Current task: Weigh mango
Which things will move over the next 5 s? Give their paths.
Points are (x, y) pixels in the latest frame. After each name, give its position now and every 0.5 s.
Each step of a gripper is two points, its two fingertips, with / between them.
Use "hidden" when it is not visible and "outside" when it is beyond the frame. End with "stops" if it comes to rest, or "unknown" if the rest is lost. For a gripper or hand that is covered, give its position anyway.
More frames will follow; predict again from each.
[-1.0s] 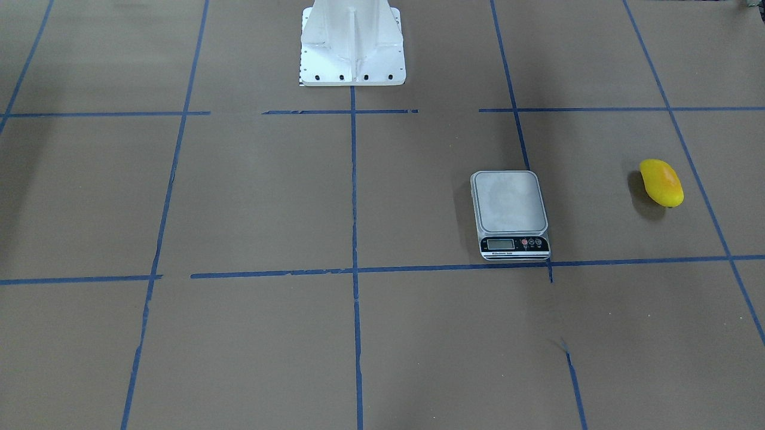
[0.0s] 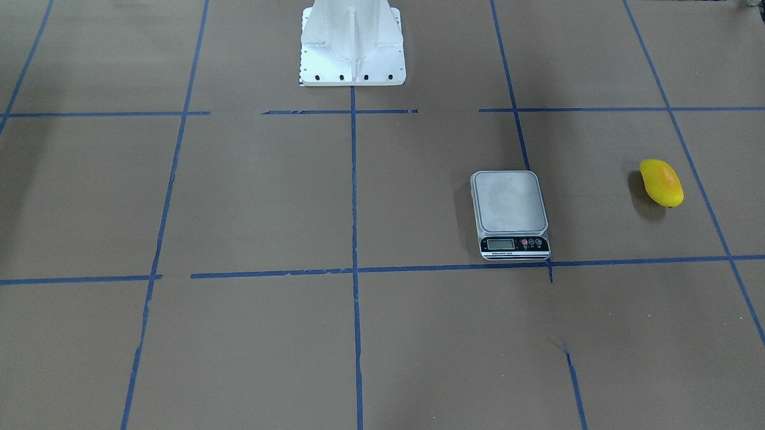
yellow mango: (661, 183) (661, 183) (661, 183) (661, 183) (657, 183) (642, 184) (590, 189) (538, 194) (516, 195) stops
robot's left gripper: outside outside (726, 169)/(685, 166) (687, 180)/(651, 180) (670, 188)/(636, 188) (652, 187)/(627, 187) (581, 194)/(554, 195) (539, 199)/(512, 200) (525, 202)/(498, 203) (527, 200)/(493, 201) (616, 198)/(571, 197)

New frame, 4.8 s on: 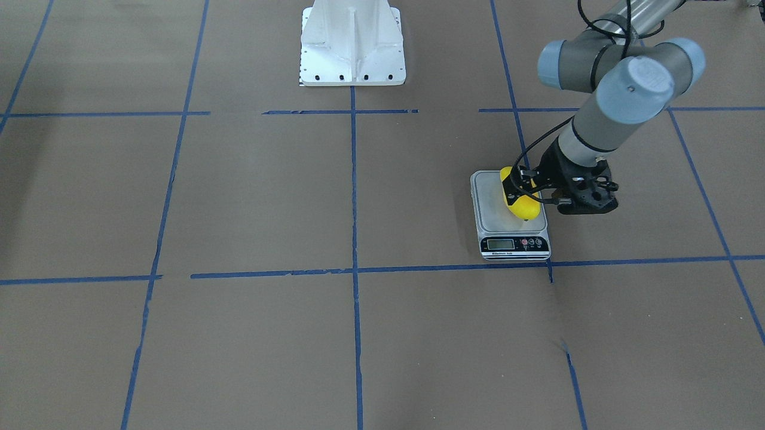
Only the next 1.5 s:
robot's left gripper: (550, 202)/(508, 203) (730, 179)/(678, 176) outside outside

